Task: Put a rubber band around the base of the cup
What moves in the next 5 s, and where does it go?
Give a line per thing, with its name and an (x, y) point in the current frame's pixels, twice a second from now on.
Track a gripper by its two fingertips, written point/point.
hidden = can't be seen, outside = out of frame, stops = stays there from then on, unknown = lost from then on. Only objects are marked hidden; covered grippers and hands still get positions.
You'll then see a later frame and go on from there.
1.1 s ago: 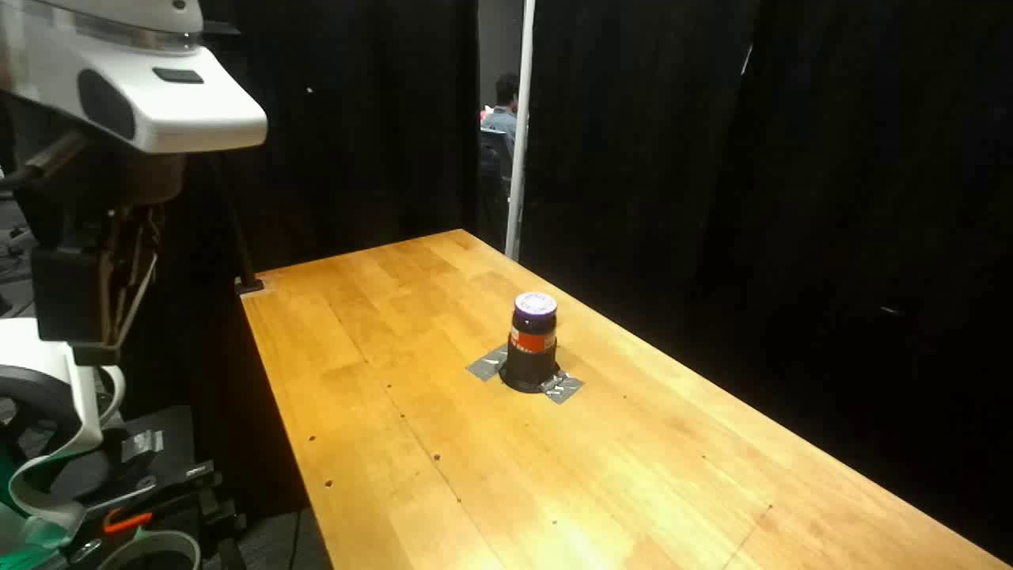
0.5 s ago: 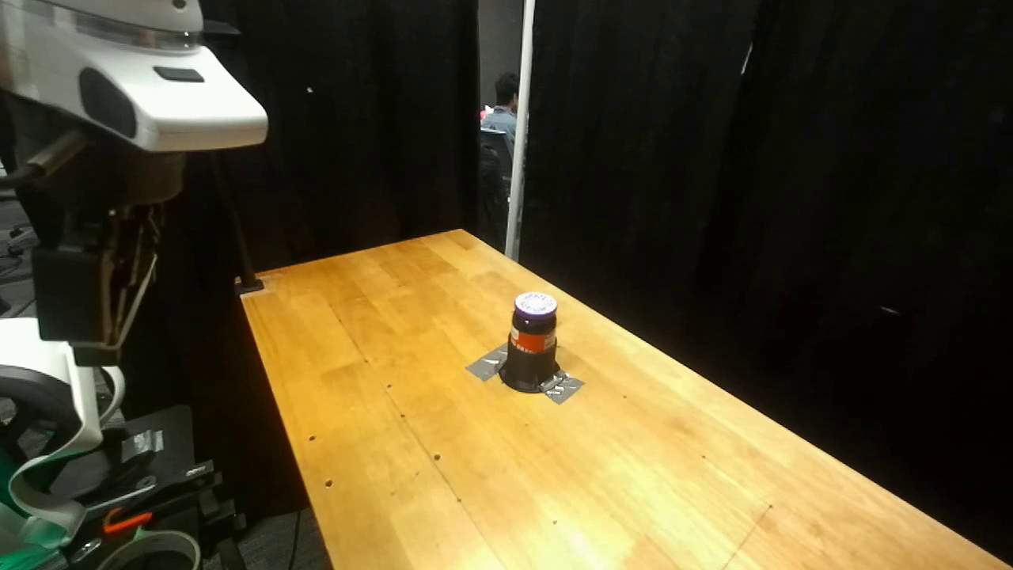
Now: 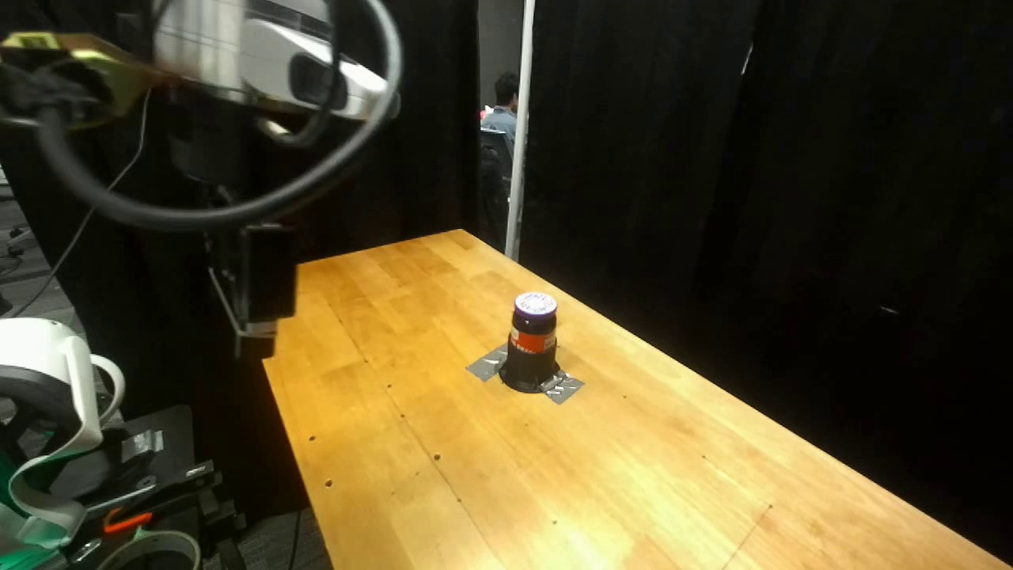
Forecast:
rubber band: (237, 304) (375, 295) (502, 286) (555, 279) (554, 288) (546, 298) (539, 307) (533, 314) (529, 323) stops
gripper: (250, 356)/(225, 299) (442, 336)/(384, 306) (534, 309)/(475, 291) (583, 297)/(527, 283) (579, 307)/(530, 287) (576, 317)/(530, 296) (561, 331)/(517, 308) (557, 334)/(511, 313) (549, 346)/(499, 325) (541, 355)/(507, 341) (523, 362)/(515, 359)

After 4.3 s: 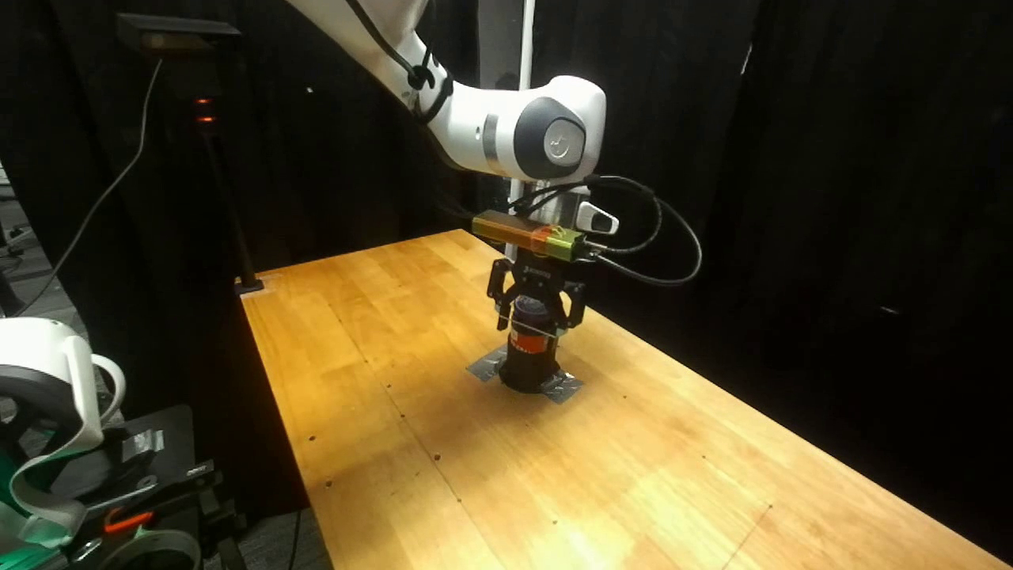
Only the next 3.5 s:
gripper: (551, 349)/(503, 330) (530, 359)/(511, 351) (520, 372)/(510, 368) (513, 375)/(503, 372) (491, 343)/(482, 342) (479, 345)/(469, 343) (488, 366)/(477, 363) (533, 398)/(492, 387)

